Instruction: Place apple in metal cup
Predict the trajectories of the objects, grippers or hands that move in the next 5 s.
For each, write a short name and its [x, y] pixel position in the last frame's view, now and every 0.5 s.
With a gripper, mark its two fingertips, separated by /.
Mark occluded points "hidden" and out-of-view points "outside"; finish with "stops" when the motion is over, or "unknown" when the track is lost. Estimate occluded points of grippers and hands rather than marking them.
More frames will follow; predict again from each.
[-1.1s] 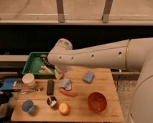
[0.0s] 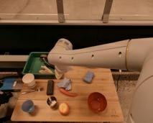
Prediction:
robot's right gripper: [59, 79]/[73, 70] [59, 79]/[73, 70] [59, 78]/[73, 70] [57, 81]/[70, 72] [57, 92]/[71, 83] [56, 99]/[70, 90] [56, 99]/[70, 91] [55, 107]/[69, 99] [57, 110]/[71, 102] [58, 110]/[72, 104] [62, 109]/[67, 106]

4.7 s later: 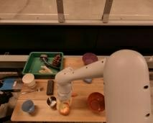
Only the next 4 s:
red-yellow apple: [64, 109] [64, 107] [64, 97] [55, 92] [52, 96] [50, 98] [51, 99] stops
robot's right gripper: [60, 110]/[70, 105] [64, 107]/[66, 106] [66, 97]/[66, 97] [56, 92]/[57, 91] [51, 96]/[53, 94] [46, 103]/[57, 94] [44, 104]/[58, 93] [45, 103]/[59, 92] [47, 95]/[61, 84]

